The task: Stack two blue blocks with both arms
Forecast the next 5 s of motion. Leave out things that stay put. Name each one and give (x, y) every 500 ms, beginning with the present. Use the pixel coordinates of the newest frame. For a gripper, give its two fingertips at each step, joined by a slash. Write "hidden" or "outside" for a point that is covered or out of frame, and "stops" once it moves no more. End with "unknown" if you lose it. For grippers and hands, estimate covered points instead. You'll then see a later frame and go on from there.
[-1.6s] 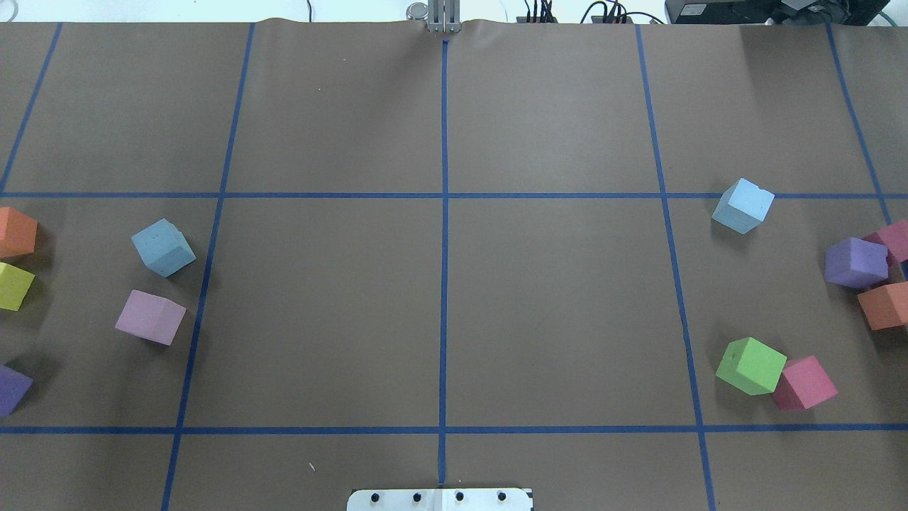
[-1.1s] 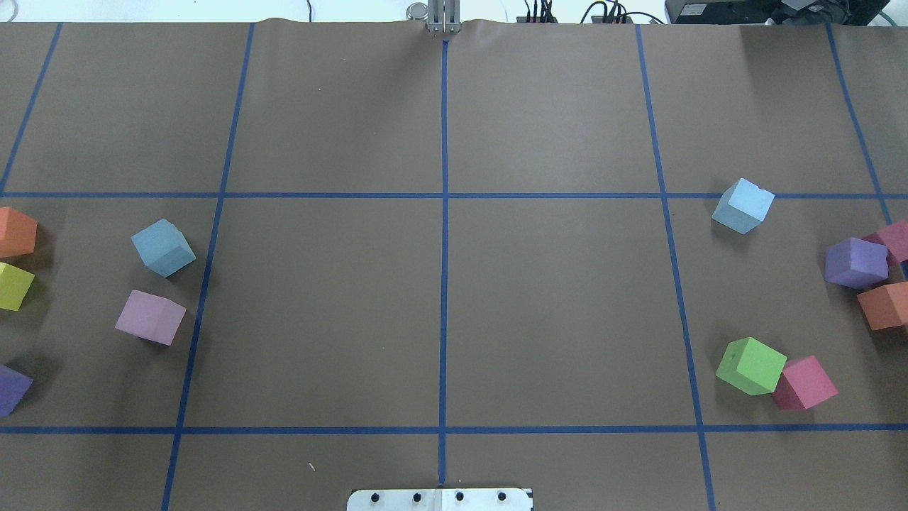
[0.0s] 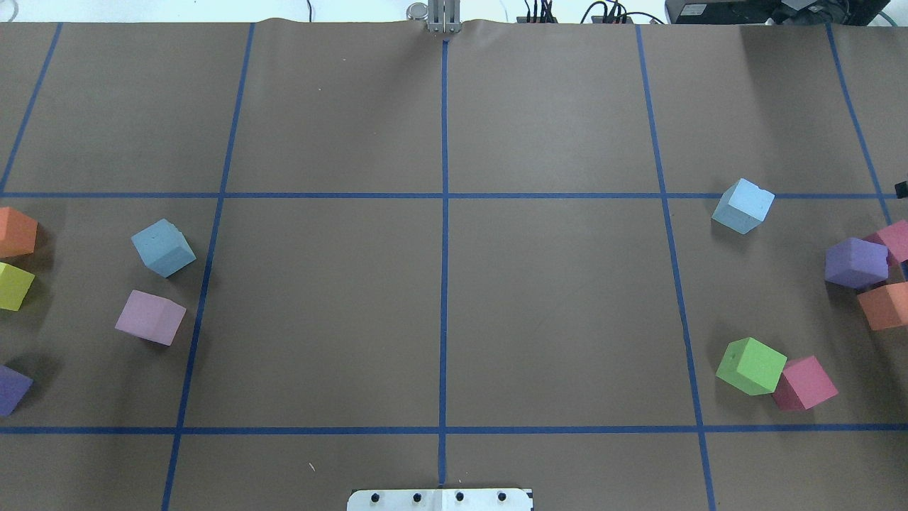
light blue block: (743, 206) (743, 206) (743, 206) (743, 206) (743, 206) (743, 206) (737, 202) (730, 197) (643, 195) (532, 202) (476, 256)
robot's right gripper: (901, 192)/outside (792, 182)/(847, 189) (735, 191)/(789, 201) (726, 190)/(778, 202) (719, 192)/(770, 205) (721, 196)/(772, 208) (714, 200)/(765, 211) (714, 195)/(747, 202) (633, 175)/(665, 180) (515, 199)/(548, 203) (449, 259)/(483, 259)

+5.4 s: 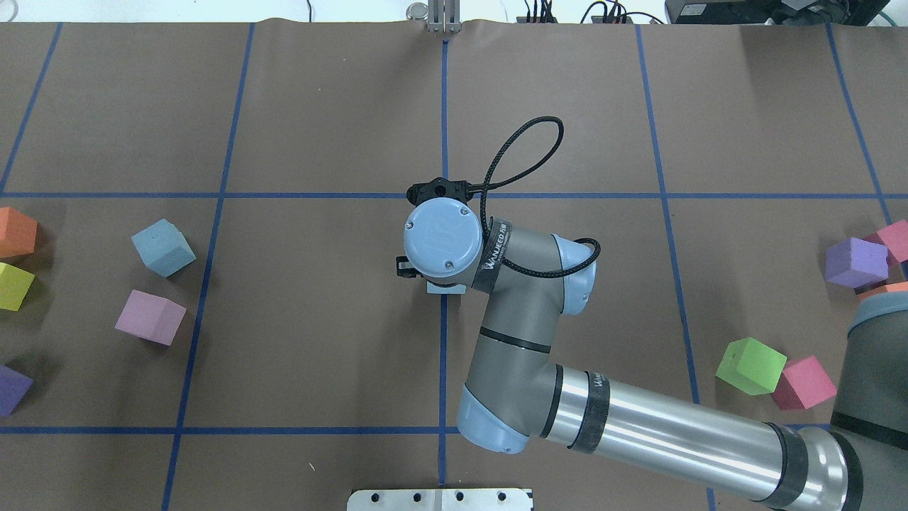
robot's left gripper: outside outside outside outside outside outside outside (78, 137)/(117, 166) (124, 179)/(159, 212) (136, 206)/(167, 240) (144, 217)/(174, 251)
robot's right gripper: (431, 272)/(464, 269) (428, 276)/(461, 272) (421, 276)/(465, 273) (423, 248)/(479, 247) (510, 162)/(569, 161) (668, 103)/(727, 94) (853, 125)/outside outside outside stops

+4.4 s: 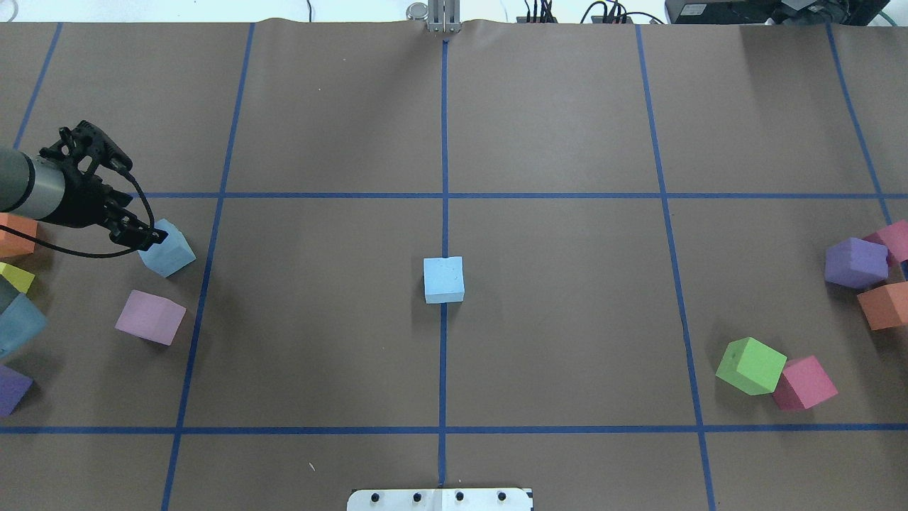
light blue block: (163, 247) (163, 247) (163, 247) (178, 244) (224, 236) (271, 228) (339, 236) (421, 256) (445, 260) stops
robot's left gripper: (134, 204)/(165, 238) (143, 216)/(173, 250) (149, 227)/(178, 261) (156, 237)/(179, 264) (176, 233)/(195, 252) (243, 211)/(271, 218) (350, 250)/(385, 248) (420, 264)/(456, 258) (428, 263)/(463, 258) (423, 261)/(457, 256) (427, 271)/(461, 267)

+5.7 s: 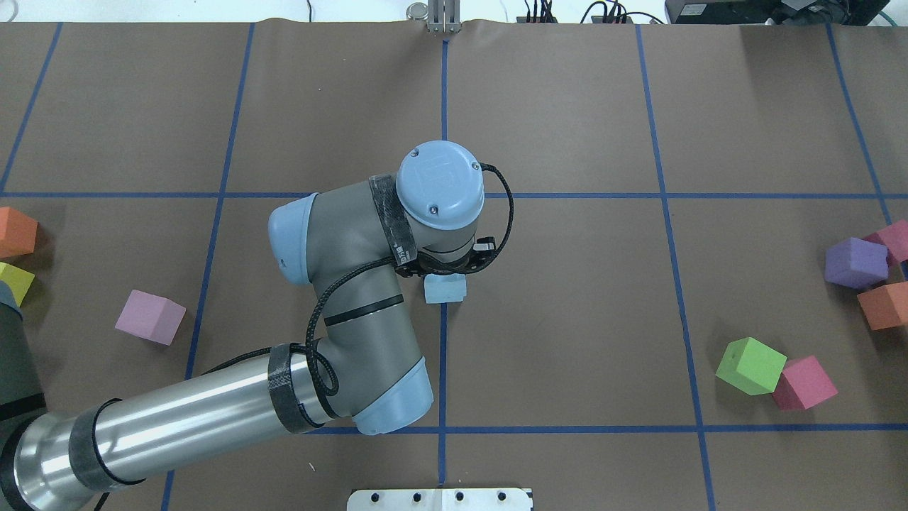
robot's left gripper: (428, 275)/(462, 271) (429, 273)/(463, 271) (429, 272)/(463, 270) (427, 272)/(463, 270) (417, 262)/(474, 260) (360, 219)/(423, 222) (174, 155)/(235, 174) outside outside outside outside

